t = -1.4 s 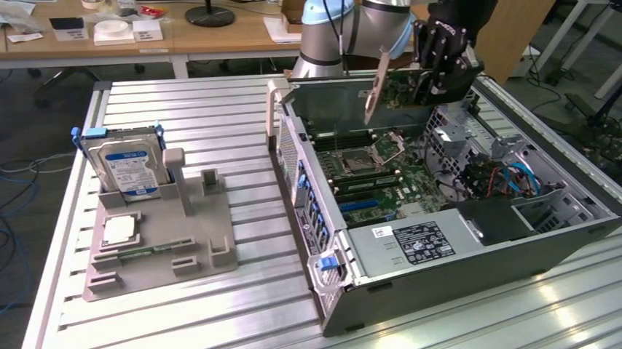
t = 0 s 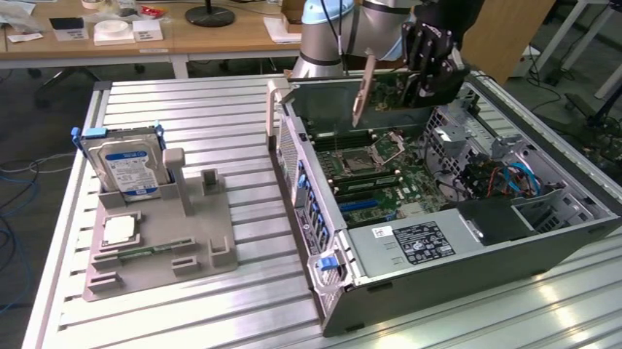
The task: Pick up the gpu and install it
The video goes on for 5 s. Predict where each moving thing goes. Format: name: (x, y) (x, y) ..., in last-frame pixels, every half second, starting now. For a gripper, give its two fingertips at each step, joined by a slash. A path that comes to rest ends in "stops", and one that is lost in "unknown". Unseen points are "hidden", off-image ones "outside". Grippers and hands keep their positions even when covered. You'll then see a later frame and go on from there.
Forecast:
graphics card with metal bracket: (409, 89) (409, 90) (408, 91) (408, 92) (407, 93) (408, 96) (409, 100) (409, 103) (407, 108) (402, 112) (399, 117)
gripper: (409, 98)/(414, 106) (409, 100)/(414, 107) (409, 101)/(414, 109) (409, 103)/(414, 110) (409, 104)/(414, 111) (410, 106)/(415, 114) (410, 110)/(415, 117) (409, 112)/(414, 120) (408, 114)/(414, 121) (403, 119)/(408, 126) (402, 124)/(407, 132)

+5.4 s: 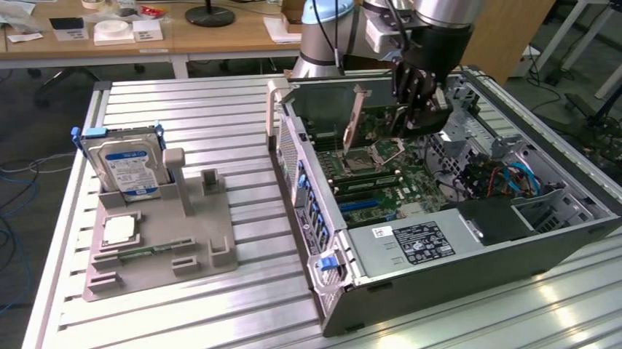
graphics card with metal bracket: (398, 121) (394, 127) (391, 133) (389, 139) (386, 143) (383, 147) (380, 152) (377, 156) stops
gripper: (398, 128)/(403, 136) (394, 133)/(398, 141) (392, 139)/(397, 147) (391, 144)/(395, 152) (387, 148)/(391, 156) (385, 152)/(389, 160) (382, 156)/(386, 165) (380, 161)/(384, 169) stops

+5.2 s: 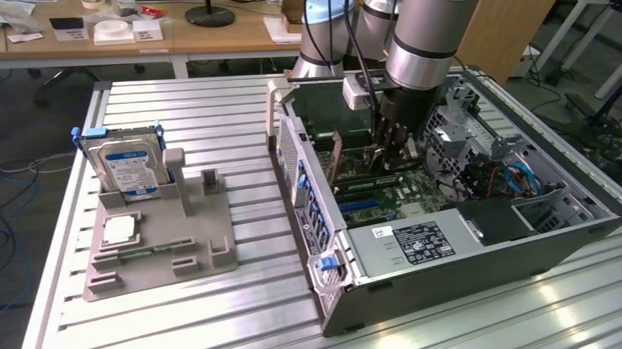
graphics card with metal bracket: (374, 160) (373, 163) (371, 166) (369, 169) (367, 172) (366, 175) (364, 177) (362, 180) (361, 182) stops
gripper: (377, 166)/(381, 174) (377, 168)/(381, 176) (375, 172)/(379, 180) (372, 175)/(376, 183) (372, 179)/(376, 187) (370, 181)/(374, 189) (369, 183)/(373, 192) (367, 186)/(371, 195) (366, 188)/(369, 197) stops

